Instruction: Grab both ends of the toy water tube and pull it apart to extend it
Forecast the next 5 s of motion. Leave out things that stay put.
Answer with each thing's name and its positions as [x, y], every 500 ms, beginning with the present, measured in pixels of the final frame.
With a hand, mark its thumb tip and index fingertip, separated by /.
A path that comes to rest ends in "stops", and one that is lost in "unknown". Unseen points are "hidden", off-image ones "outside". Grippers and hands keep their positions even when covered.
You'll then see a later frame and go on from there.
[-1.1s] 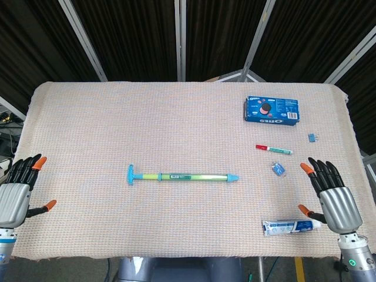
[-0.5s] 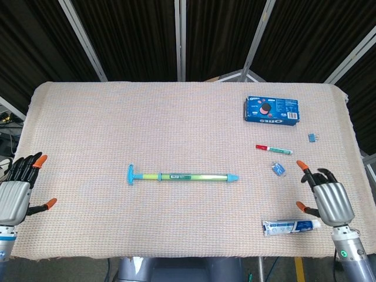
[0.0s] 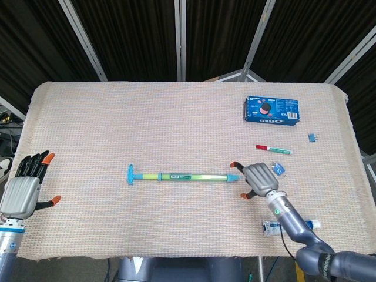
left robot hand: [60, 197]/[53, 154] [60, 194]/[55, 152] [62, 195]/[56, 153] [63, 196]/[59, 154] [111, 185]/[117, 162] [138, 183]/[144, 170] [141, 184]/[145, 174] [141, 184]/[144, 175] [140, 183]/[142, 175] [128, 179]/[129, 172] [117, 177]/[118, 170]
right robot hand: [241, 195]/[231, 166] [219, 189]/[211, 170] [214, 184]/[210, 170] [215, 183]/[213, 174] [216, 184]/[214, 175] [217, 184]/[214, 174] [216, 184]/[214, 174] [218, 183]/[216, 174] [219, 182]/[217, 173] [233, 178]/[232, 169] [247, 174]/[246, 165]

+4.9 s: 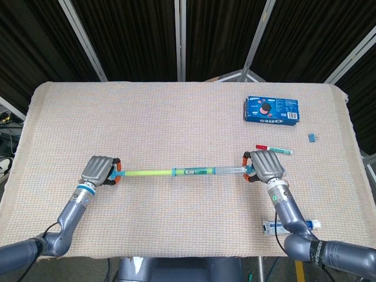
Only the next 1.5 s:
left robot hand: [119, 177]/[119, 170] [112, 176]/[112, 169] [108, 175]/[107, 168] [107, 178]/[108, 149]
right robot hand: [244, 175]/[244, 166] [257, 172]/[257, 162] [266, 170]/[267, 160] [269, 174]/[268, 142]

